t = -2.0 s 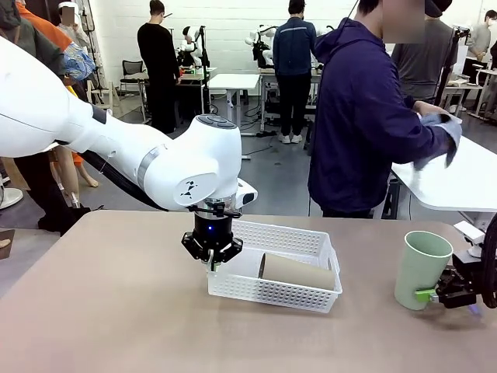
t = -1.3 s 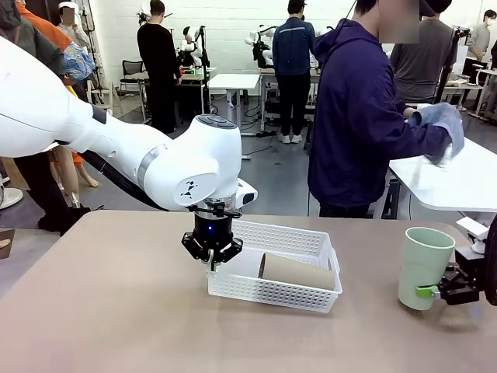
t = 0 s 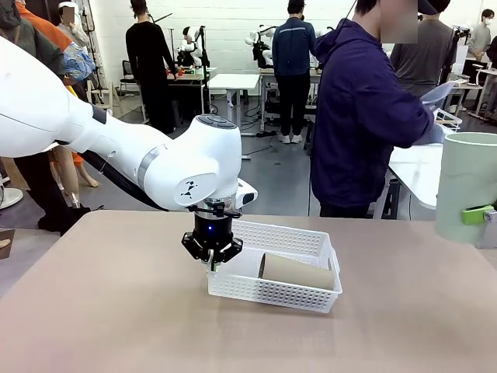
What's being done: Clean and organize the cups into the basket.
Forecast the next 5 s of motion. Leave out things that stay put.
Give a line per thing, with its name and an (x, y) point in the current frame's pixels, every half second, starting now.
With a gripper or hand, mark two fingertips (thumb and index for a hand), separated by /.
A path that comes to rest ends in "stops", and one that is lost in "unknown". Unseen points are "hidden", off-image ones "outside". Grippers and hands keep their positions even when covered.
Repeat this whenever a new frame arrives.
light green cup: (468, 187) (380, 181) (323, 198) (302, 221) (294, 235) (292, 247) (290, 254) stops
tan cup: hidden hidden hidden hidden hidden hidden hidden hidden hidden (428, 113) (432, 126)
blue cloth: (431, 115) hidden (458, 113) (451, 123) (444, 134) hidden (432, 137) (441, 120) (443, 99) (454, 149) (452, 169)
hand on the left: outside outside outside outside outside outside outside outside outside (419, 106)/(429, 119) (424, 119)/(441, 132)
hand on the right: (432, 106)/(443, 99) outside outside outside outside outside outside (441, 110)/(453, 110) (436, 103)/(450, 98) (455, 145)/(466, 151) (435, 141)/(447, 145)
robot's right gripper: (436, 201)/(457, 216) (376, 186)/(385, 199) (322, 218)/(325, 230) (303, 234)/(307, 246) (295, 247)/(298, 259) (295, 252)/(300, 267) (294, 243)/(298, 258) (362, 182)/(375, 195) (471, 198)/outside outside outside

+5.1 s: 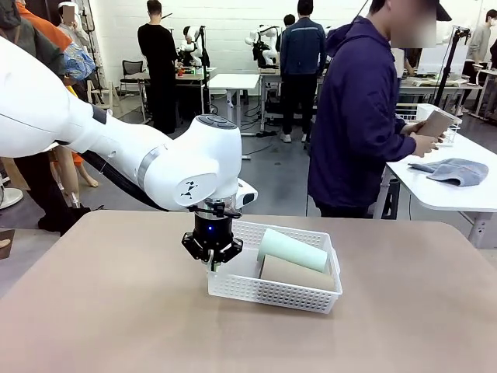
tan cup: (433, 129) (432, 203) (433, 265) (439, 277) stops
blue cloth: (451, 172) (451, 172) (451, 172) (451, 172) (448, 168) (442, 163) (436, 157) (475, 118) (454, 173) (446, 169) (447, 169)
hand on the left: (426, 122)/(444, 135) (416, 157)/(426, 169) (418, 166)/(425, 179) (420, 156)/(426, 165) outside outside outside (448, 82)/(455, 76) (401, 139)/(406, 140) outside outside
hand on the right: (429, 138)/(441, 141) (426, 212)/(432, 226) (414, 265)/(415, 291) (410, 233)/(411, 252) (416, 191)/(420, 205) (435, 170)/(439, 182) (454, 148)/(457, 159) (491, 99)/(495, 103) (439, 164)/(441, 174) (488, 174)/(488, 186) (490, 180)/(492, 190)
robot's right gripper: outside outside outside outside outside (495, 276)/outside (476, 277)/outside (449, 266)/(470, 293) (438, 267)/(460, 294) (426, 271)/(449, 297) (412, 276)/(433, 299)

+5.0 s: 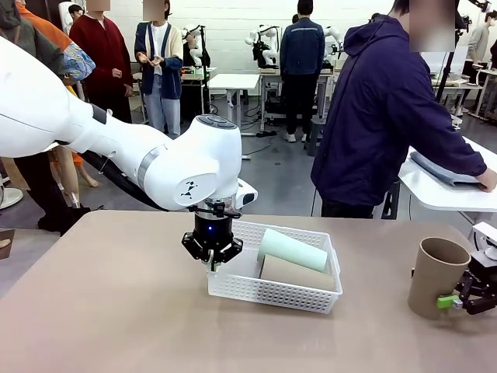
tan cup: (437, 278) (437, 279) (447, 214) (450, 162) (402, 178) (354, 194) (313, 210) (305, 226) (301, 238) (299, 245) (299, 247)
blue cloth: (447, 169) (454, 171) (447, 169) hidden hidden hidden (454, 173) stops
hand on the left: outside outside (408, 156)/(415, 157) outside outside outside outside outside (420, 157)/(430, 155) outside outside
hand on the right: (490, 180)/(492, 190) (464, 180)/(476, 187) (436, 155)/(443, 160) outside outside outside (467, 172)/(482, 181) (458, 180)/(468, 185) (454, 182)/(464, 187) stops
robot's right gripper: (412, 276)/(433, 299) (414, 284)/(419, 290) (419, 216)/(437, 231) (419, 165)/(434, 177) (418, 172)/(434, 183) (345, 160)/(349, 173) (311, 221)/(311, 231) (306, 233)/(307, 244) (296, 246)/(299, 259) (296, 243)/(300, 257) (317, 189)/(323, 203)

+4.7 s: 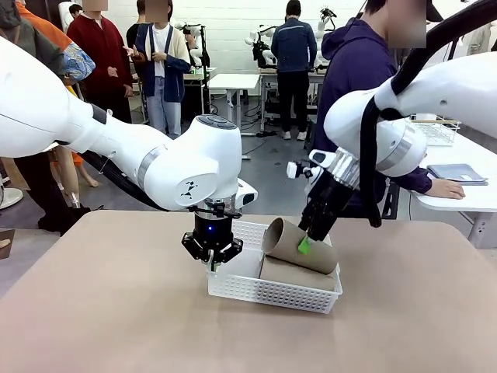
tan cup: (296, 277) (296, 277) (296, 277) (296, 277) (296, 277) (296, 277) (296, 277) (296, 277) (296, 277) (285, 277) (228, 274)
tan cup: (300, 246) (299, 247) (299, 247) (299, 247) (299, 247) (299, 247) (299, 247) (299, 247) (299, 247) (288, 247) (235, 244)
white plastic basket: (274, 267) (274, 267) (274, 267) (274, 267) (274, 267) (274, 267) (274, 267) (274, 267) (274, 267) (263, 267) (207, 263)
robot's left gripper: (211, 271)/(210, 270) (211, 271)/(210, 270) (211, 271)/(210, 270) (211, 271)/(210, 270) (211, 271)/(210, 270) (211, 271)/(210, 270) (211, 271)/(210, 270) (211, 271)/(210, 270) (211, 271)/(210, 270) (211, 271)/(210, 270) (164, 267)/(162, 267)
robot's right gripper: (297, 236)/(300, 250) (355, 169)/(366, 182) (431, 196)/(452, 216) (439, 202)/(456, 225) (438, 202)/(457, 225) (438, 202)/(457, 225) (459, 207)/(482, 216) outside outside stops

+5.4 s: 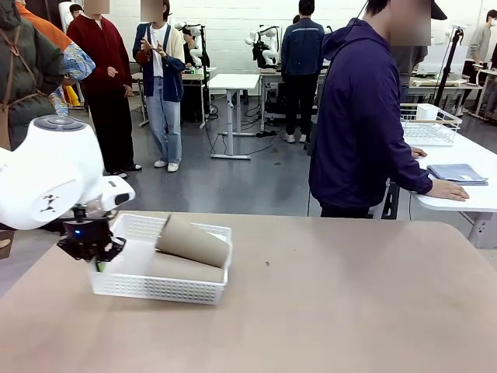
tan cup: (183, 272) (157, 268) (133, 267) (130, 270) stops
tan cup: (193, 242) (167, 238) (143, 237) (139, 239) stops
white plastic basket: (162, 260) (137, 257) (113, 257) (111, 260) stops
robot's left gripper: (100, 270)/(98, 270) (58, 264)/(56, 264) (48, 267)/(46, 267) (53, 266)/(41, 265) (64, 265)/(34, 262) (69, 261)/(31, 258) (67, 241)/(24, 242) (29, 224)/outside (29, 224)/outside (15, 216)/outside outside

